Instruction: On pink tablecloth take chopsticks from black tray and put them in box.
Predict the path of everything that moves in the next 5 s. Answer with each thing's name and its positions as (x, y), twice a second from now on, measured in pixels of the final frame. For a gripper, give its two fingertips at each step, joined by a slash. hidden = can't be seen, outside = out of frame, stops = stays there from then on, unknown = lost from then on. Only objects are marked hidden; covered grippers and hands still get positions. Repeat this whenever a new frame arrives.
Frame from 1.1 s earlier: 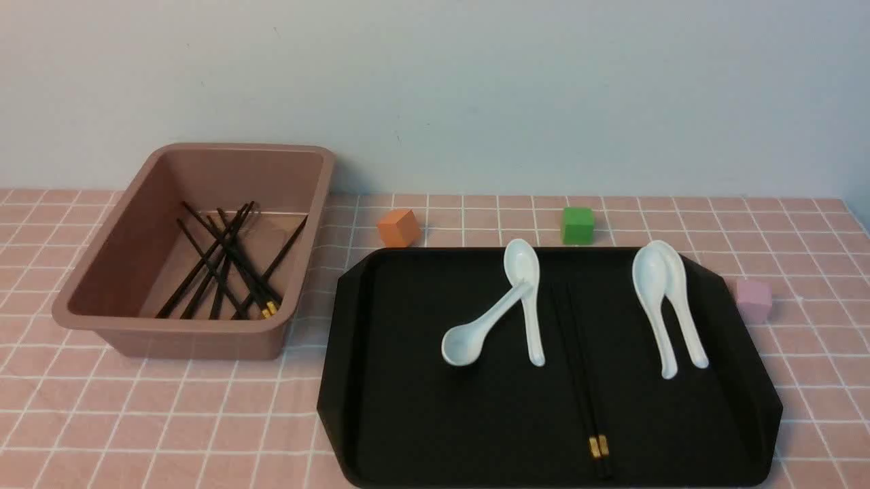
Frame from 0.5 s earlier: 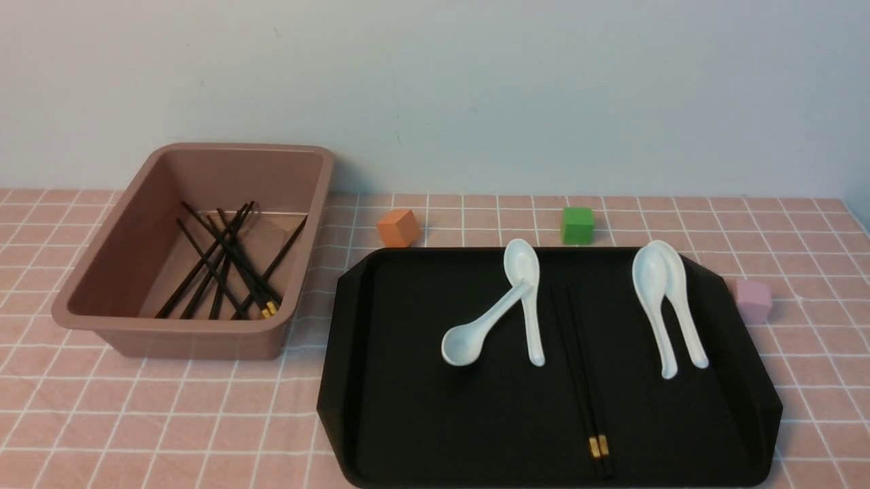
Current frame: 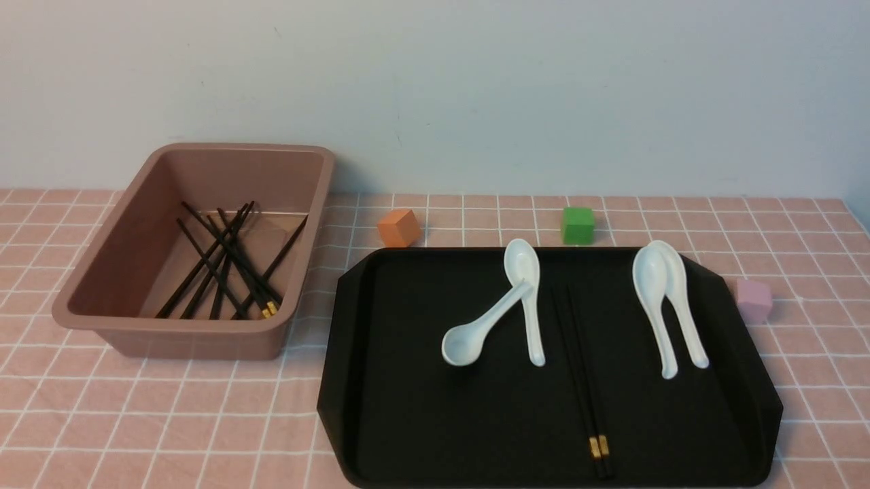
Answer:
black chopsticks with gold bands: (583, 378) (583, 378) (583, 378) (583, 378) (583, 378) (583, 378) (592, 378) (614, 360) (432, 231) (266, 190) (237, 244)
robot's right gripper: outside outside (834, 377)/(836, 377) (588, 384)/(597, 382) (553, 367)/(594, 364) (551, 381)/(593, 382) (564, 391)/(585, 391) (594, 369)/(610, 368) (407, 217)/(424, 216) (212, 165)/(228, 167) (209, 144)/(263, 148)

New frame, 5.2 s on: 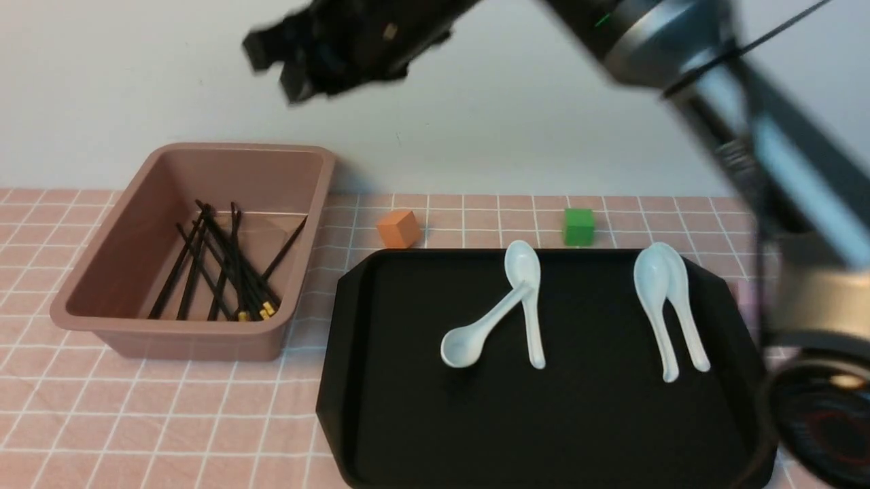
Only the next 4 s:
robot's right gripper: (254, 57)/(290, 55) (581, 29)/(581, 29) outside outside outside stops

